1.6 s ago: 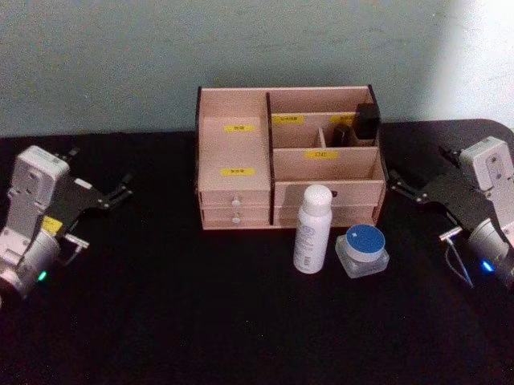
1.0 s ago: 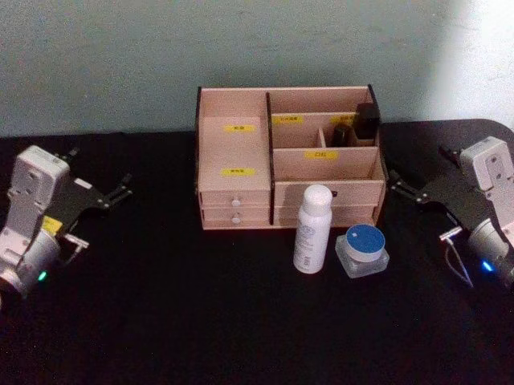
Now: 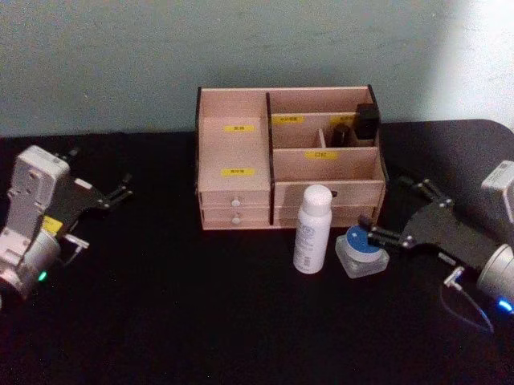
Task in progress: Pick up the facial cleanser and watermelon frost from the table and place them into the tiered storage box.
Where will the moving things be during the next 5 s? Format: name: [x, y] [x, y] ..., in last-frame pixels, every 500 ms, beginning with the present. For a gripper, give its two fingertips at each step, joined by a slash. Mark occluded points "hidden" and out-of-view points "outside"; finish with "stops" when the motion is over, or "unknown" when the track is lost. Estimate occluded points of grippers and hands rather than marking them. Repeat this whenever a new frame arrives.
white spray bottle: [312, 229] [312, 229] [312, 229] [312, 229] [312, 229] [311, 231] [311, 228] [321, 177] [322, 118] [316, 94] [312, 100]
robot's right gripper: [364, 216]/[403, 179] [329, 242]/[360, 204] [307, 242]/[337, 206] [299, 241]/[327, 207] [299, 241]/[326, 207] [304, 234]/[321, 213] [304, 231]/[321, 210] [314, 178]/[333, 159] [315, 117]/[336, 101] [308, 93]/[330, 79] [303, 100]/[325, 86]

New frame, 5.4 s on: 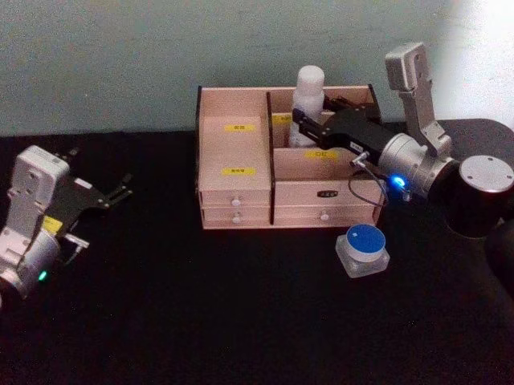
white spray bottle: [307, 111] [305, 123] stops
robot's right gripper: [298, 112]/[319, 99] [297, 123]/[318, 110] [297, 124]/[319, 110] [291, 128]/[326, 107] [306, 114]/[344, 90] [352, 167]/[388, 140] [361, 236]/[394, 208] [358, 257]/[390, 227] [355, 259]/[386, 229] [349, 256]/[380, 225] [348, 255]/[379, 225]

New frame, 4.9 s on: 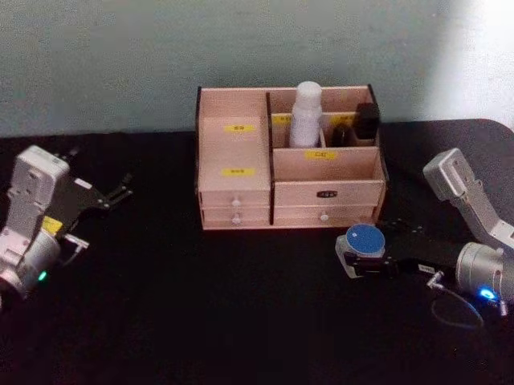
clear jar with blue lid: [362, 251] [362, 251] [361, 252] [353, 250] [310, 217] [270, 179] [246, 151] [238, 140] [236, 144] stops
robot's right gripper: [348, 255]/[379, 224] [349, 255]/[379, 225] [352, 251]/[374, 229] [345, 250]/[366, 227] [306, 217]/[325, 192] [262, 177]/[282, 151] [238, 149]/[259, 126] [228, 138]/[249, 115] [226, 144]/[246, 122] stops

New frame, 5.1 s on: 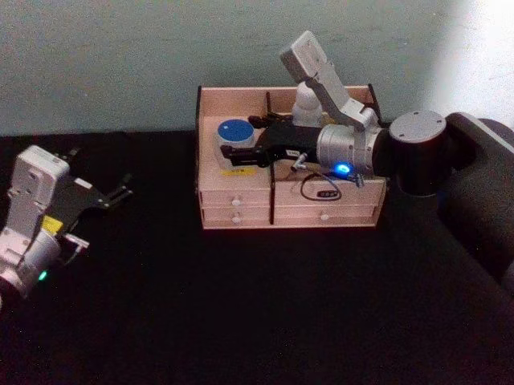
robot's right gripper: [225, 149]/[251, 120] [227, 142]/[256, 111] [267, 144]/[298, 111] [371, 148]/[413, 119] [446, 161]/[500, 142] [439, 191]/[489, 173] stops

